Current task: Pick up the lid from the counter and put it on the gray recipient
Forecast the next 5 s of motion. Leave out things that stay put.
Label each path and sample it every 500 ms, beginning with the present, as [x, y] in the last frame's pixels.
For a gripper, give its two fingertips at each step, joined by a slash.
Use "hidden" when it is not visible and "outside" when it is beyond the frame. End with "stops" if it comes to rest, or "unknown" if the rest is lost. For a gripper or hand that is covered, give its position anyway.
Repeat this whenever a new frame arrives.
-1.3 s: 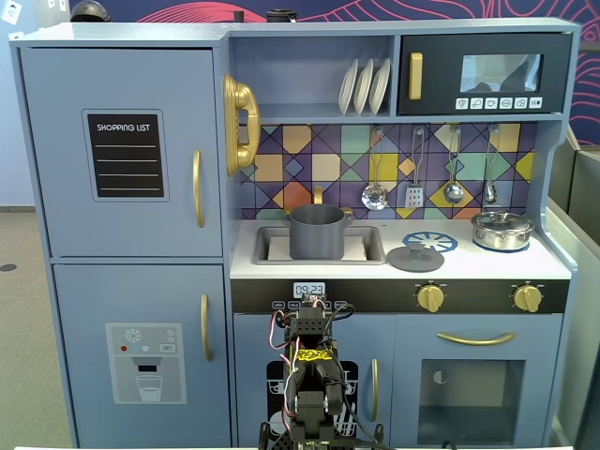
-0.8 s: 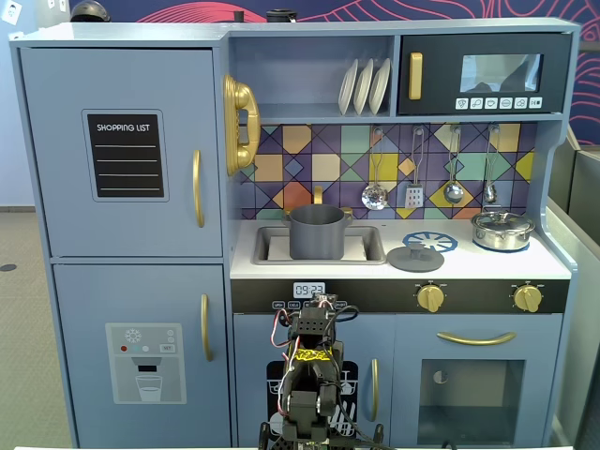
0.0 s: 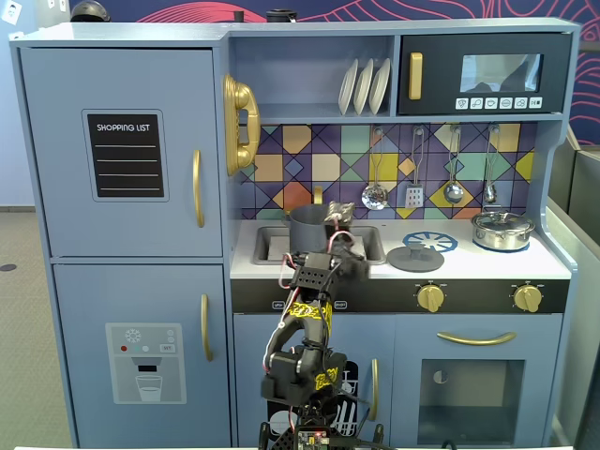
gray round lid: [415, 258] [415, 258] [415, 258] [415, 258] [416, 258] [420, 258] [421, 253] [400, 224] [372, 202] [326, 205] [319, 209]
black robot gripper: [343, 243]/[351, 244] [374, 248]/[396, 253] [392, 247]/[418, 254] [400, 246]/[427, 253] [407, 246]/[435, 252] [413, 248]/[433, 252] [414, 243]/[424, 245] [394, 215]/[404, 217] [367, 193]/[377, 194] [322, 195]/[332, 195] [314, 200]/[324, 200]

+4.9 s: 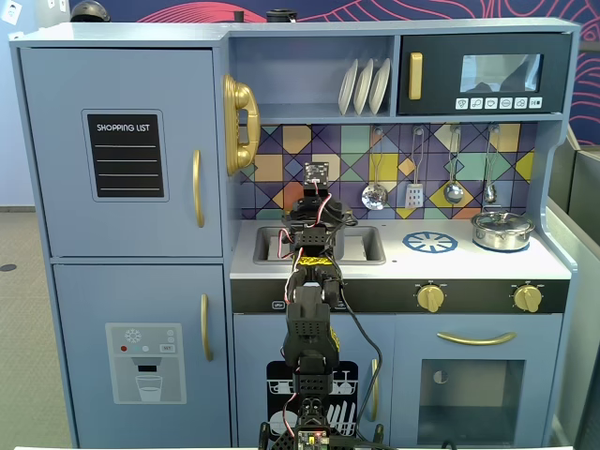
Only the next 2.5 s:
black robot gripper: [314, 200]/[324, 200] [313, 202]/[324, 202] [312, 205]/[326, 205] [309, 205]/[331, 206] [311, 242]/[328, 244] [319, 299]/[330, 301]

